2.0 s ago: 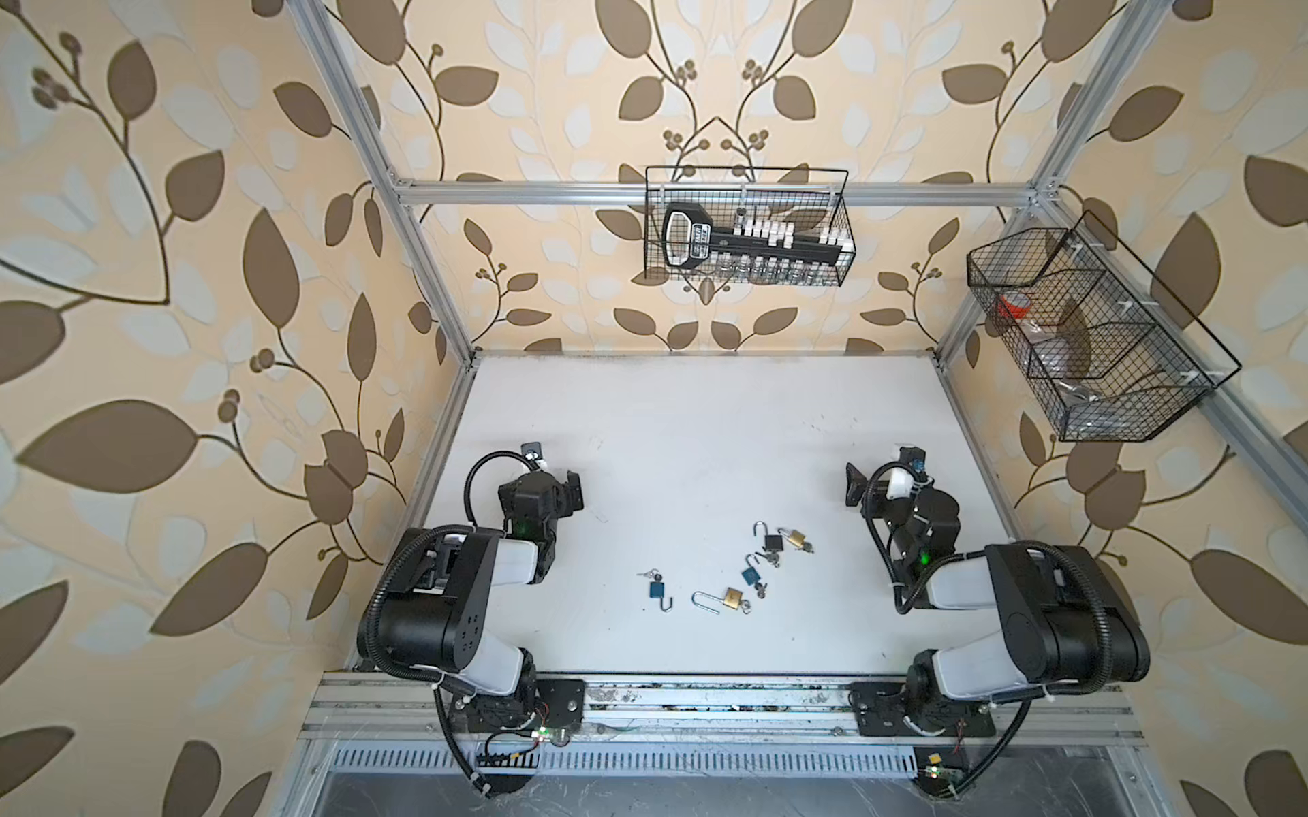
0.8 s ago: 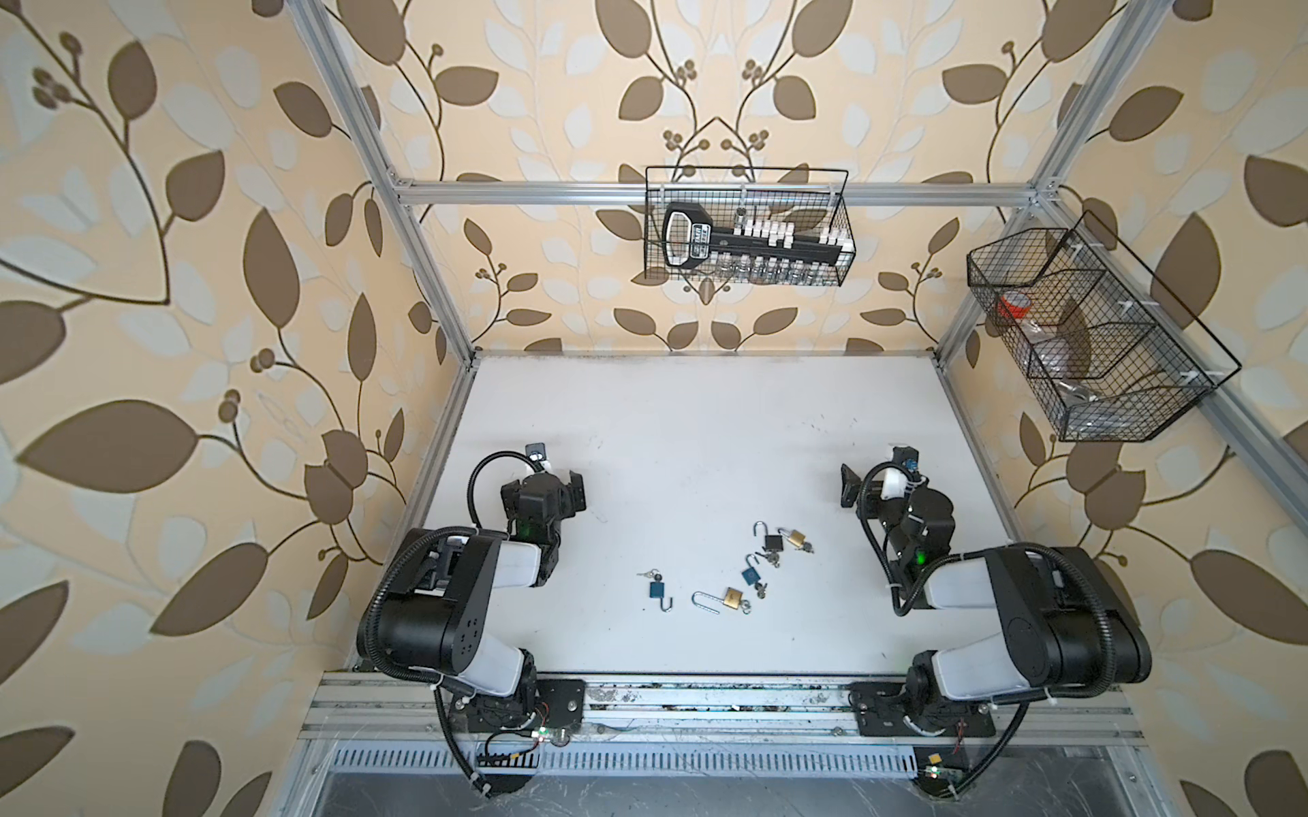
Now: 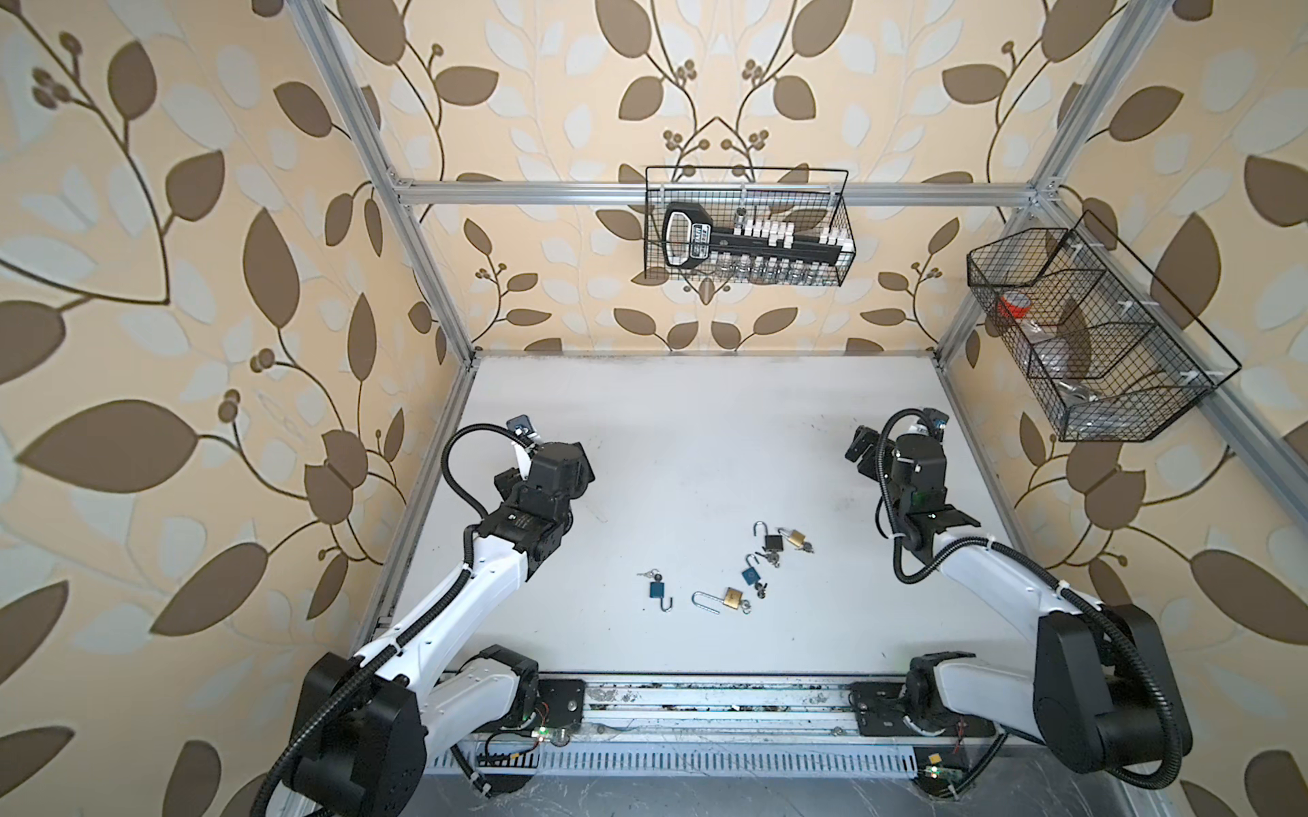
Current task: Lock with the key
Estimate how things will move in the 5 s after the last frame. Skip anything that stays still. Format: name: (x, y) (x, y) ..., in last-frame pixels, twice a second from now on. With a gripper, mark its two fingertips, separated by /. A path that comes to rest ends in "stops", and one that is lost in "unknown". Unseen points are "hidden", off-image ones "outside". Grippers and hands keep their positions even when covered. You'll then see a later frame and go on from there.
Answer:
long-shackle brass padlock: (719, 600) (719, 600) (719, 600) (719, 600) (719, 600) (719, 601) (718, 595) (721, 561) (734, 481) (746, 470) (728, 477)
small silver key: (744, 607) (744, 607) (744, 607) hidden hidden hidden hidden hidden hidden (759, 497) (742, 500)
left gripper: (511, 470)/(580, 449) (535, 460)/(585, 470) (613, 484)/(632, 513) (661, 496)/(666, 515) (656, 494)/(658, 508) (644, 490)/(646, 502) (644, 488)/(647, 500) (649, 475)/(651, 487) (665, 440)/(665, 450) (687, 439)/(687, 447) (714, 449)/(714, 456)
right gripper: (856, 433)/(918, 441) (824, 464)/(856, 449) (738, 527)/(773, 513) (721, 594)/(748, 574) (722, 601)/(743, 583) (724, 607)/(739, 589) (726, 600)/(736, 586) (727, 570)/(737, 556) (735, 495)/(745, 484) (744, 483)/(752, 474) (728, 487)/(734, 477)

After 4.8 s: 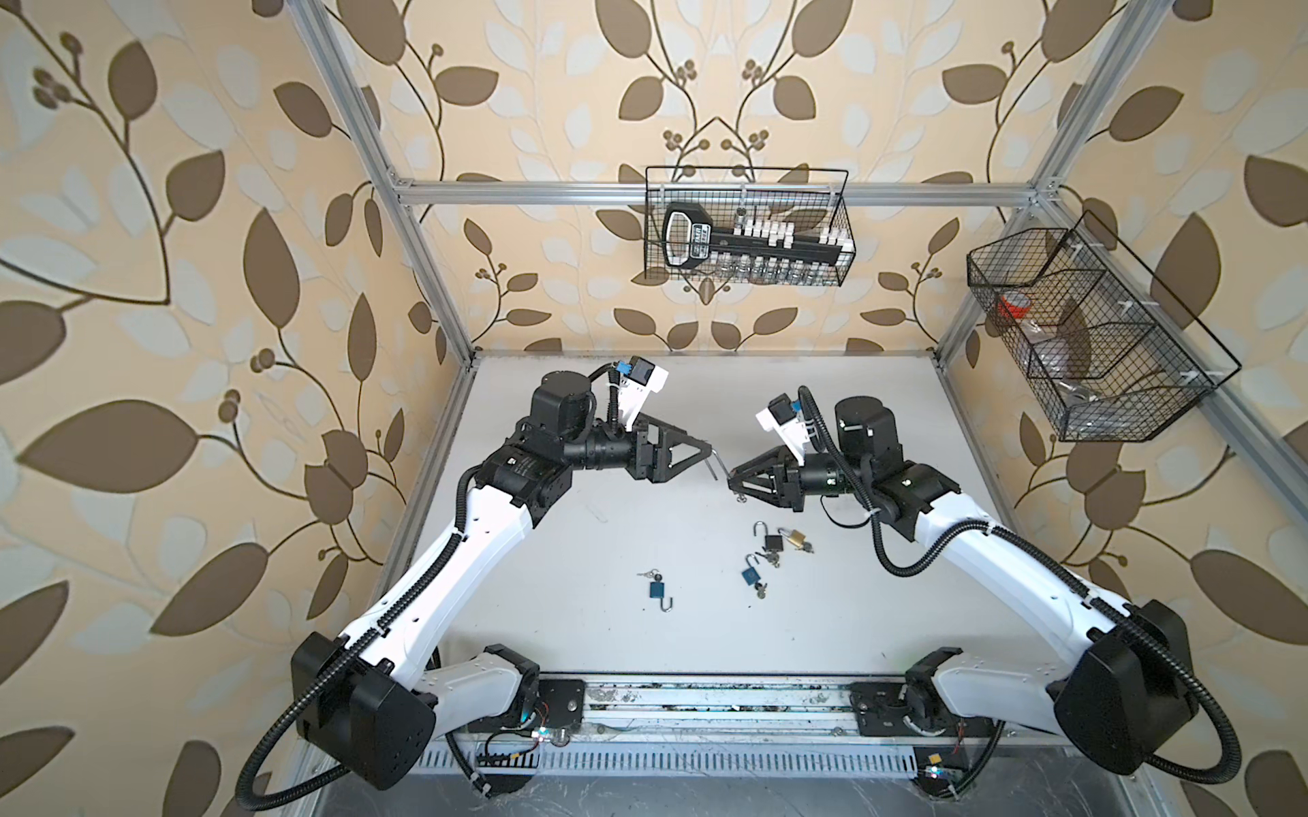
long-shackle brass padlock: (728, 476) (728, 479) (728, 480) (729, 478) (730, 452) (735, 435) (737, 432) stops
small silver key: (742, 498) (742, 503) (742, 504) (744, 503) (747, 473) (753, 453) hidden hidden hidden hidden hidden
left gripper: (711, 445)/(711, 453) (719, 454)/(719, 459) (721, 455)/(721, 460) (721, 457)/(721, 461) (721, 430)/(721, 435) (720, 413)/(720, 419) (721, 411)/(721, 417) stops
right gripper: (728, 486)/(734, 476) (728, 489)/(734, 479) (728, 490)/(734, 480) (731, 489)/(735, 478) (755, 470)/(769, 437) (746, 459)/(759, 424) (740, 449)/(749, 426) (740, 444)/(746, 428) stops

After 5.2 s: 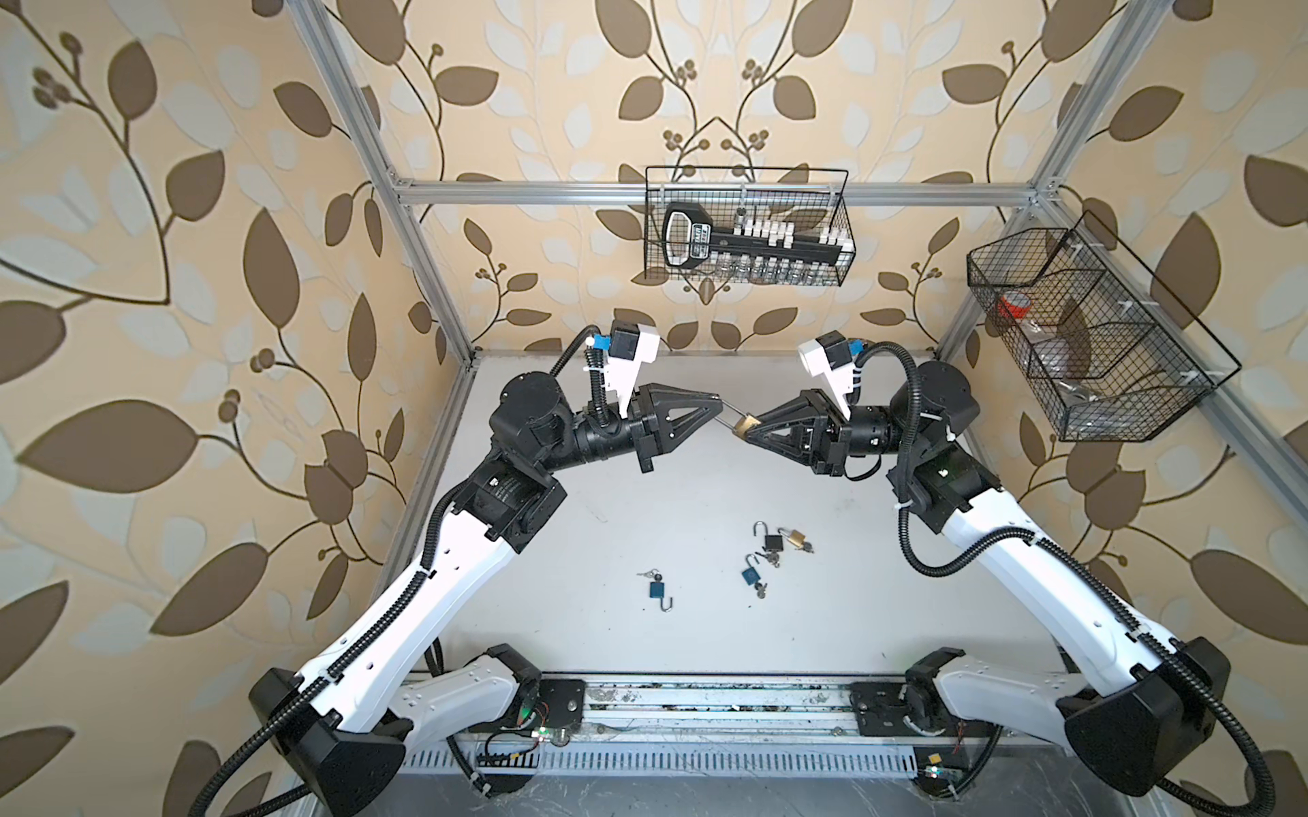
long-shackle brass padlock: (738, 421) (740, 423) (739, 435) (738, 447) (727, 438) (708, 419) (701, 411) (702, 410) (703, 409) (707, 417) (726, 443)
small silver key: hidden hidden hidden hidden (740, 447) (727, 433) (720, 423) (720, 421) (721, 419) (726, 427) (744, 455)
left gripper: (723, 400)/(723, 406) (723, 404)/(723, 413) (724, 417)/(724, 426) (725, 430)/(725, 439) (715, 421)/(715, 428) (696, 403)/(696, 409) (687, 395)/(687, 401) (688, 392)/(688, 399) (689, 391)/(689, 397) (693, 400)/(693, 406) (713, 427)/(713, 433)
right gripper: (742, 437)/(752, 421) (744, 437)/(752, 421) (743, 450)/(751, 433) (742, 463)/(750, 445) (753, 464)/(761, 432) (745, 448)/(760, 416) (713, 440)/(735, 415) (714, 432)/(729, 416) (717, 424)/(724, 416) (721, 431)/(728, 425) (744, 460)/(748, 455)

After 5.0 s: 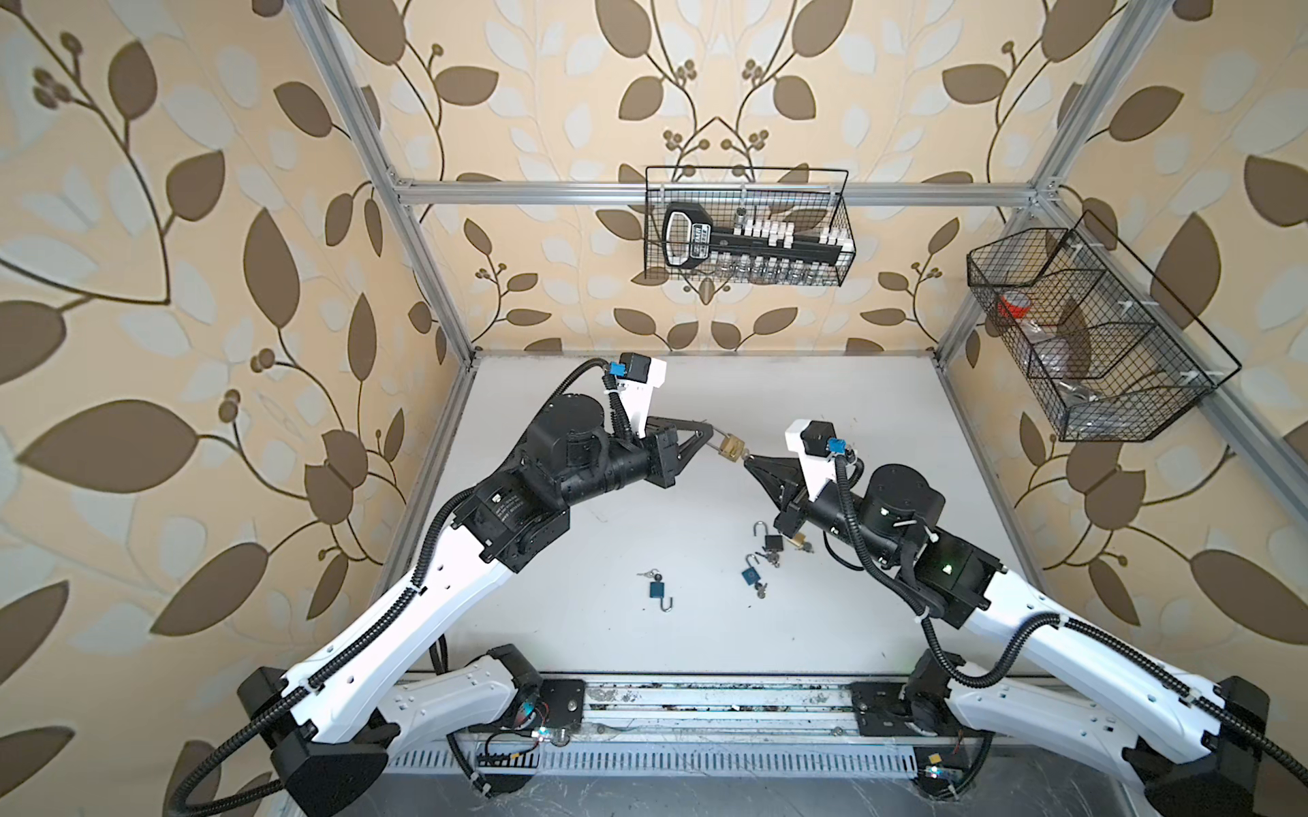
long-shackle brass padlock: (726, 443) (687, 435) (671, 425) (696, 415) (706, 414) (706, 414) (706, 412) (709, 411) (711, 417) (714, 424) (705, 408)
small silver key: (744, 455) (707, 445) (692, 433) (717, 424) (727, 423) (726, 424) (727, 422) (729, 419) (732, 425) (734, 432) (727, 414)
left gripper: (713, 427)/(713, 433) (676, 425)/(676, 431) (661, 413)/(661, 419) (681, 402)/(681, 408) (690, 400)/(690, 406) (691, 400)/(691, 406) (691, 398)/(691, 404) (691, 398)/(691, 404) (694, 405)/(694, 411) (697, 414)/(697, 420) (687, 399)/(687, 405)
right gripper: (744, 460)/(748, 455) (789, 468)/(791, 464) (782, 473)/(786, 467) (738, 466)/(755, 448) (723, 438)/(738, 422) (721, 428)/(732, 419) (721, 426)/(731, 419) (725, 425)/(730, 419) (730, 431)/(734, 425) (736, 439)/(740, 432) (754, 451)/(758, 446)

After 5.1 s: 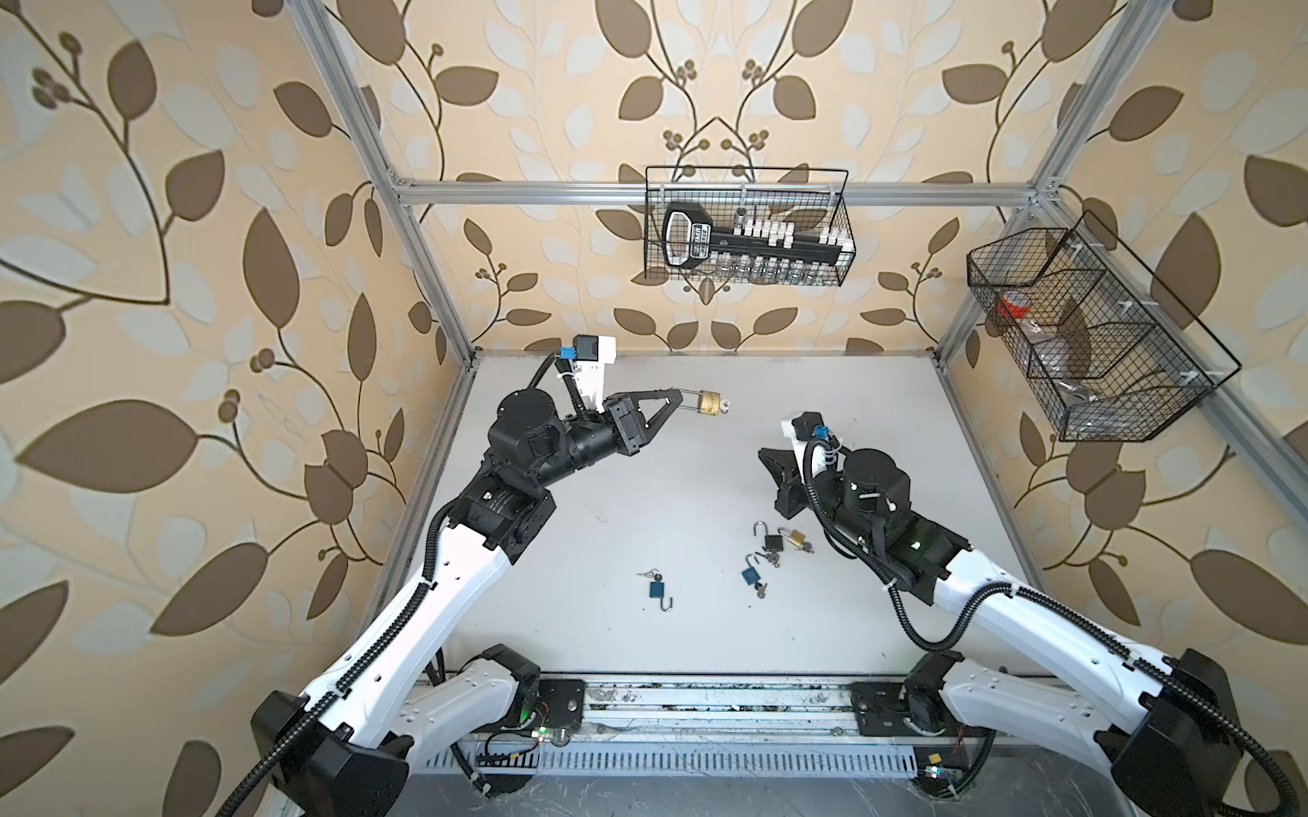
long-shackle brass padlock: (701, 400) (717, 404) (727, 417) (734, 427) (735, 432) (733, 432) (730, 429) (709, 404) (707, 435) (715, 453) (716, 444)
small silver key: (723, 406) (742, 415) (753, 429) (759, 439) (759, 444) (756, 444) (754, 441) (766, 451) (811, 476) (810, 500) (805, 510)
left gripper: (683, 392)/(683, 398) (697, 393)/(697, 399) (708, 402)/(708, 408) (715, 410)/(715, 416) (717, 415)/(717, 421) (715, 414)/(715, 420) (713, 411)/(713, 417) (690, 390)/(690, 396) (700, 419)/(700, 425) (711, 435)/(711, 441) (710, 427)/(710, 433)
right gripper: (758, 453)/(762, 449) (766, 450)/(782, 431) (759, 452)/(767, 425) (756, 452)/(760, 425) (755, 448)/(760, 431) (754, 445)/(758, 437) (754, 443)/(758, 435) (768, 455)/(772, 449) (809, 478)/(813, 474) (807, 499)/(811, 495) (817, 482)/(823, 473)

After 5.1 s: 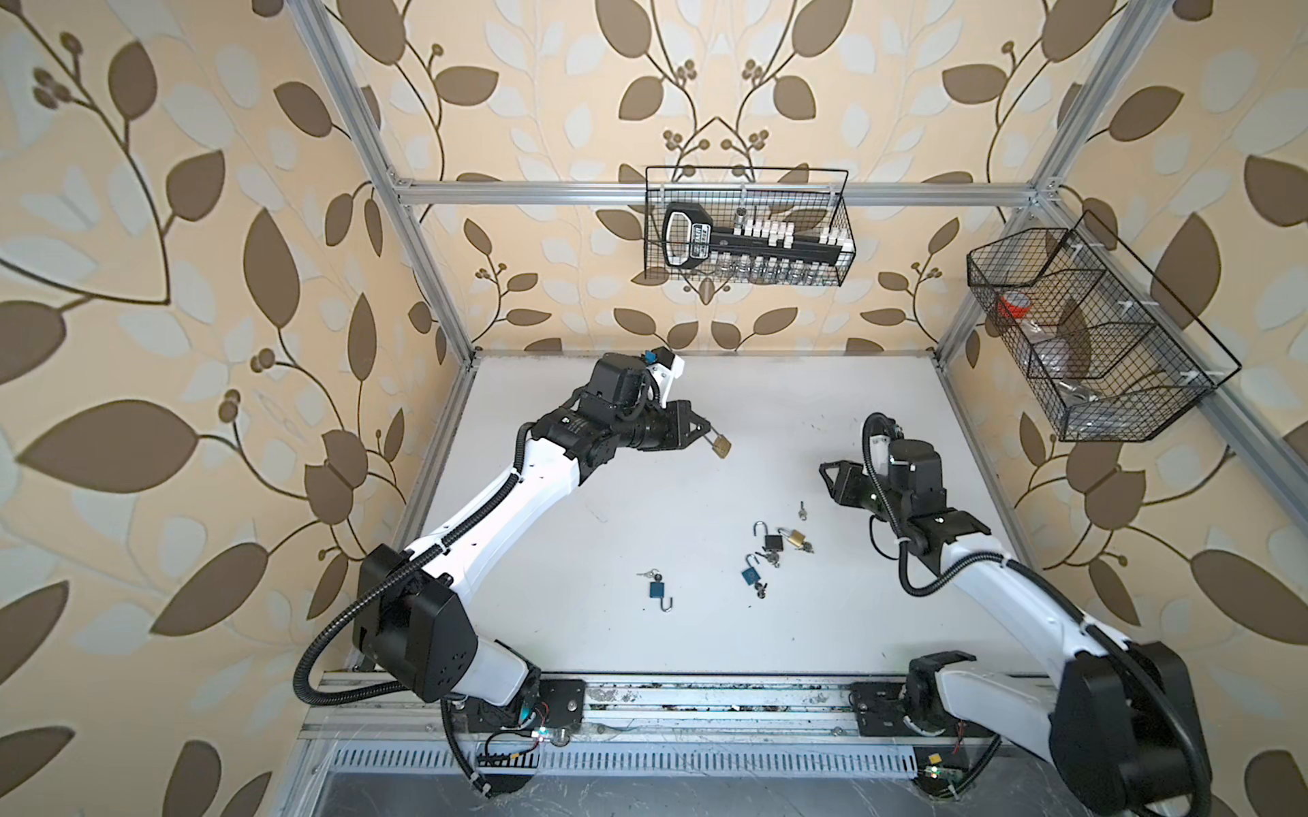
long-shackle brass padlock: (715, 439) (732, 447) (752, 458) (750, 460) (750, 458) (785, 437) (797, 449) (799, 464) stops
left gripper: (709, 423)/(709, 429) (728, 431)/(726, 437) (744, 437)/(744, 443) (744, 441)/(744, 447) (754, 437)/(752, 447) (726, 415)/(726, 425) (707, 455)/(707, 466) (681, 451)/(681, 462) (681, 451)/(681, 462) (681, 451)/(681, 462) (687, 466)/(687, 476)
right gripper: (822, 474)/(828, 464) (742, 468)/(773, 439) (742, 478)/(762, 455) (744, 472)/(758, 460) (740, 472)/(756, 458) (777, 451)/(791, 441) (793, 458)/(805, 447) (799, 474)/(809, 464) (795, 480)/(805, 470) (793, 482)/(807, 468) (797, 472)/(811, 455)

